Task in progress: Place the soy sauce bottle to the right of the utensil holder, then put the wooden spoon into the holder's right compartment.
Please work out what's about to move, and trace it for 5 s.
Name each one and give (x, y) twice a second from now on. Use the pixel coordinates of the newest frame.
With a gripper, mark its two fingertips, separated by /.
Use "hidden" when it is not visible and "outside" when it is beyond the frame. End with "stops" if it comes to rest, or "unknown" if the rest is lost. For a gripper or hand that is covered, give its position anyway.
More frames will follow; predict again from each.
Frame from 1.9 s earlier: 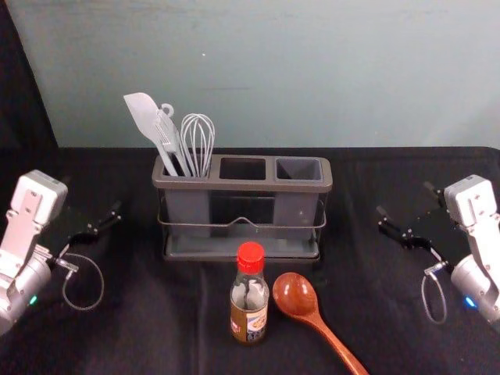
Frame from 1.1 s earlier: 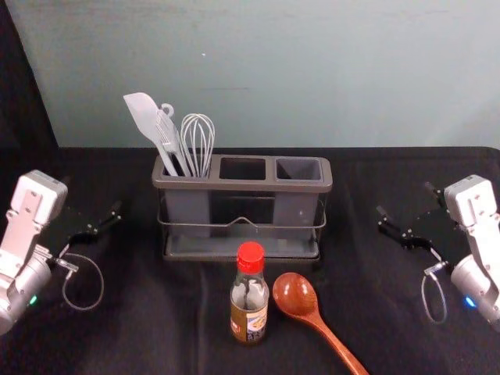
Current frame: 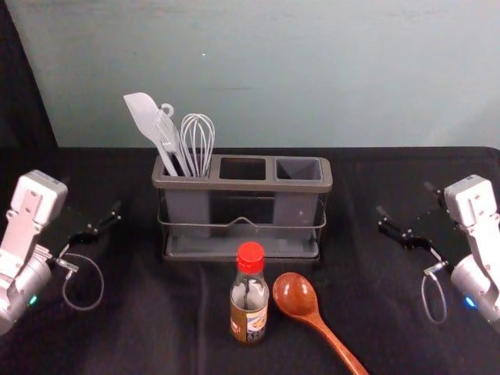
robot's right gripper: (379, 210)/(424, 186) (379, 210)/(424, 186) (379, 210)/(424, 186) (384, 206)/(429, 182) (391, 206)/(438, 180) (367, 249)/(404, 211) (310, 302)/(332, 247) (266, 303)/(285, 247) (242, 288)/(262, 237) (232, 280)/(253, 231) (233, 277)/(252, 233)

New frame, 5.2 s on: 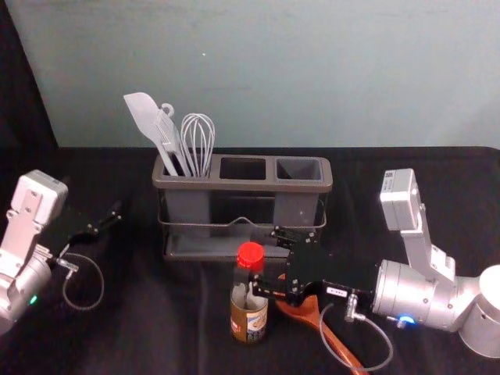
soy sauce bottle with red cap: (249, 296) (258, 286) (302, 270) (369, 244) (382, 218) (368, 212) (353, 207) (347, 207) stops
robot's right gripper: (235, 272)/(250, 237) (239, 264)/(248, 244) (287, 241)/(297, 221) (378, 214)/(391, 198) (376, 175)/(389, 162) (358, 167)/(371, 156) (349, 172)/(362, 161) (343, 174)/(356, 163) (340, 175)/(359, 160) (335, 182)/(367, 154) (341, 177)/(374, 148)

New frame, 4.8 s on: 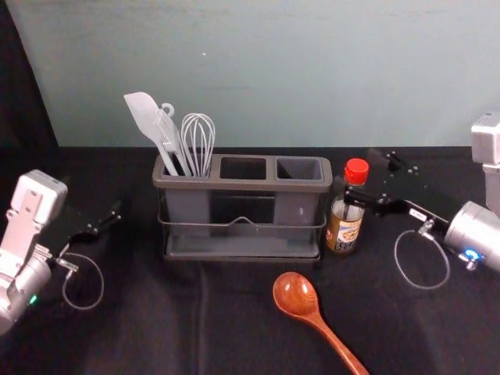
robot's right gripper: (336, 181)/(369, 153) (351, 171)/(387, 141) (333, 217)/(367, 176) (292, 320)/(322, 277) (296, 337)/(326, 298) (288, 327)/(318, 290) (279, 320)/(309, 285) (274, 314)/(304, 279) (272, 312)/(302, 276) stops

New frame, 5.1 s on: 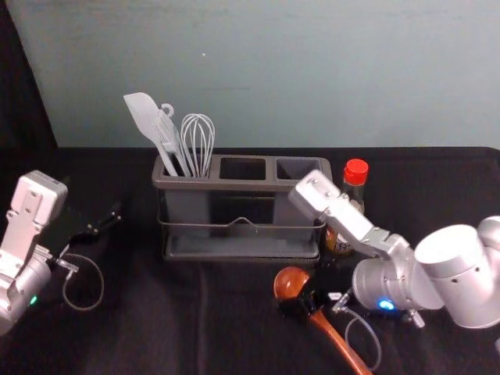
wooden spoon: (316, 316) (310, 273) (310, 187) (305, 126) (296, 101) (286, 77) (282, 86) (283, 98) (293, 108) (303, 121) (310, 136)
robot's right gripper: (275, 304)/(300, 274) (269, 252)/(297, 219) (276, 150)/(311, 110) (270, 74)/(311, 35) (261, 45)/(300, 9) (247, 46)/(283, 11) (240, 54)/(274, 19) (242, 68)/(275, 33) (252, 78)/(285, 43) (272, 94)/(304, 56) (287, 111)/(319, 74)

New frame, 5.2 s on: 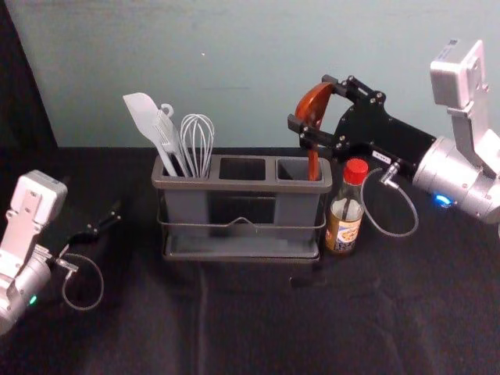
wooden spoon: (312, 142) (305, 160) (300, 167) (296, 170) (291, 172) (287, 173) stops
robot's right gripper: (291, 120)/(322, 83) (286, 139)/(317, 105) (280, 148)/(310, 115) (280, 149)/(310, 116) (278, 152)/(314, 113) (314, 157)/(359, 122) (347, 216)/(398, 187) (357, 241)/(409, 216) (354, 244)/(405, 218) stops

